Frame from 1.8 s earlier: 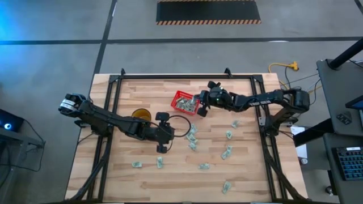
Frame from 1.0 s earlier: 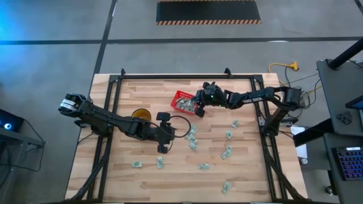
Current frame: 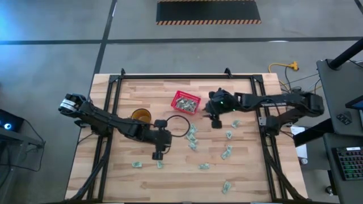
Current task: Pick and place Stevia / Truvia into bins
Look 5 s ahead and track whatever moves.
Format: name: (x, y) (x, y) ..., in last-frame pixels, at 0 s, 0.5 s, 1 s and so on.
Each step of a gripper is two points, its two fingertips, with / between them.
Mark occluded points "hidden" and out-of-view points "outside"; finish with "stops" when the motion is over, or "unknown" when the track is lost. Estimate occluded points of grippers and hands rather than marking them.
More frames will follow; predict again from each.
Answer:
green sweetener packet: (160, 163) hidden hidden hidden hidden hidden (185, 127) hidden (182, 103) stops
robot's left gripper: (171, 141)/(170, 146) (164, 156)/(164, 161) (160, 162)/(160, 167) (160, 162)/(160, 167) (160, 163)/(160, 165) (165, 160)/(165, 160) (182, 135)/(182, 135) (183, 99)/(183, 99) (182, 98)/(182, 98) (181, 95)/(182, 99) (181, 103)/(182, 108)
robot's right gripper: (203, 116)/(203, 111) (213, 130)/(212, 127) (214, 131)/(214, 128) (214, 130)/(213, 128) (214, 131)/(213, 128) (213, 130)/(213, 128) (213, 130)/(213, 128) (213, 130)/(212, 128) (213, 130)/(213, 128) (213, 130)/(213, 129) (228, 131)/(229, 129)

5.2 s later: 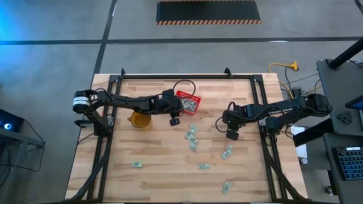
green sweetener packet: hidden hidden hidden hidden hidden hidden (205, 117) (199, 107) (194, 104) (191, 104) (189, 104)
robot's left gripper: (181, 105)/(182, 109) (181, 104)/(182, 109) (181, 104)/(182, 109) (181, 104)/(182, 109) (181, 105)/(182, 109) (181, 104)/(182, 109) (178, 108)/(179, 112) (175, 115)/(175, 119) (175, 115)/(175, 120) (175, 119)/(175, 124) (165, 137)/(165, 141)
robot's right gripper: (229, 126)/(230, 125) (235, 120)/(236, 119) (233, 122)/(236, 118) (234, 124)/(237, 120) (234, 125)/(236, 123) (230, 123)/(231, 122) (208, 117)/(208, 116) (197, 106)/(198, 105) (191, 101)/(192, 99) (200, 107)/(201, 102) (214, 122)/(214, 117)

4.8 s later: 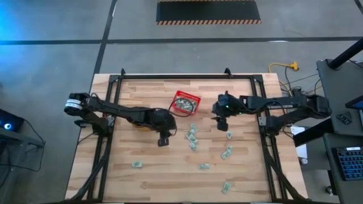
green sweetener packet: (137, 164) (137, 164) hidden hidden hidden hidden hidden (171, 138) (186, 111) (186, 102) (186, 102)
robot's left gripper: (172, 129)/(172, 134) (154, 148)/(155, 153) (143, 165)/(143, 170) (137, 162)/(138, 166) (139, 163)/(139, 168) (139, 163)/(139, 167) (144, 163)/(144, 163) (173, 137)/(173, 137) (185, 107)/(185, 107) (184, 95)/(184, 95) (185, 95)/(187, 99)
robot's right gripper: (211, 118)/(212, 113) (216, 124)/(216, 119) stops

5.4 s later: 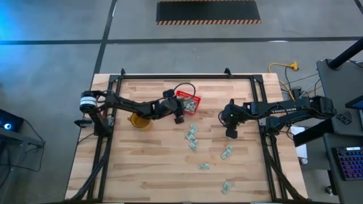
green sweetener packet: (229, 135) hidden hidden hidden hidden hidden hidden hidden (211, 117) (199, 99) (193, 100)
robot's right gripper: (223, 126)/(224, 124) (226, 127)/(227, 125) (227, 132)/(228, 130) (226, 133)/(227, 131) (227, 135)/(228, 133) (231, 135)/(232, 134) (231, 133)/(231, 133) (219, 130)/(219, 130) (201, 111)/(201, 111) (197, 97)/(197, 97) (192, 96)/(192, 96)

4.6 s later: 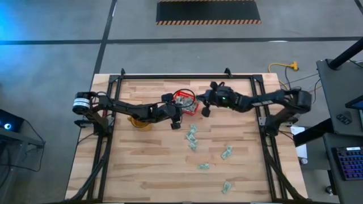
robot's left gripper: (182, 105)/(183, 111) (181, 106)/(182, 112) (183, 112)/(184, 118) (187, 123)/(186, 130) (188, 129)/(188, 136) (188, 131)/(187, 137) (188, 133)/(188, 133) (188, 134)/(188, 136) stops
robot's right gripper: (196, 97)/(196, 97) (193, 97)/(193, 96) (199, 102)/(200, 98) (215, 120)/(215, 116) (221, 125)/(221, 123) (220, 124)/(220, 122) stops

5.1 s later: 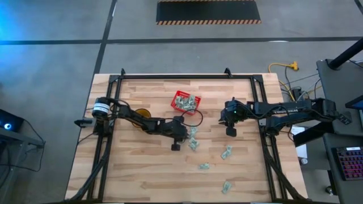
green sweetener packet: (190, 135) (188, 131) (185, 114) (182, 97) (183, 100) stops
green sweetener packet: (229, 150) (229, 150) (229, 150) (229, 150) (229, 150) (229, 150) (229, 150) (226, 149) (218, 146) (211, 144) (206, 142)
green sweetener packet: (225, 155) (225, 155) (225, 155) (225, 155) (225, 155) (225, 155) (225, 155) (222, 153) (214, 149) (206, 145) (201, 143)
robot's left gripper: (188, 135)/(188, 136) (188, 131)/(188, 131) (184, 107)/(184, 108) (180, 99)/(180, 99) (180, 99)/(182, 104) (179, 102)/(181, 108) stops
robot's right gripper: (219, 124)/(219, 122) (219, 123)/(219, 122) (218, 123)/(218, 122) (218, 123)/(218, 122) (218, 130)/(218, 128) (226, 149)/(225, 147) (226, 154)/(225, 153) (225, 156)/(224, 154) (223, 157)/(222, 155) (215, 155)/(215, 155) (197, 123)/(197, 123)

